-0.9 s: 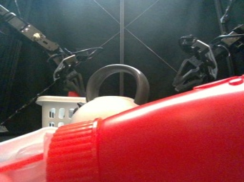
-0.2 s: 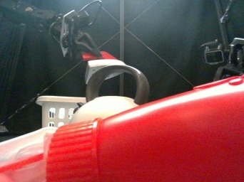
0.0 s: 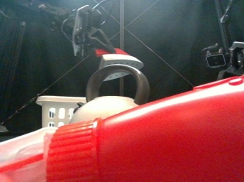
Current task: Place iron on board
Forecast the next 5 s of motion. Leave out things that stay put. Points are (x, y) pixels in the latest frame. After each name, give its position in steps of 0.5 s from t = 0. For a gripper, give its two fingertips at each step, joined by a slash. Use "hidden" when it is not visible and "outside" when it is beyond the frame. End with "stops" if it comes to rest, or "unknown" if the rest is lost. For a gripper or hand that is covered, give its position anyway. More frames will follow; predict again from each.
white toy iron with red handle: (119, 64) (162, 87) (183, 102) hidden hidden hidden hidden hidden hidden hidden hidden
left gripper: (114, 53)/(112, 54) (158, 76)/(155, 78) (183, 92)/(180, 92) (188, 96)/(185, 96) (193, 100)/(189, 100) (194, 102)/(190, 102) stops
right gripper: (217, 101)/(212, 97) (235, 106)/(227, 103) (240, 90)/(233, 86) (238, 93)/(231, 90) (235, 97)/(229, 93) (236, 108)/(230, 104) (241, 115)/(235, 111) (240, 119)/(234, 115) (237, 103)/(231, 100) (236, 111)/(231, 108) (240, 122)/(235, 118)

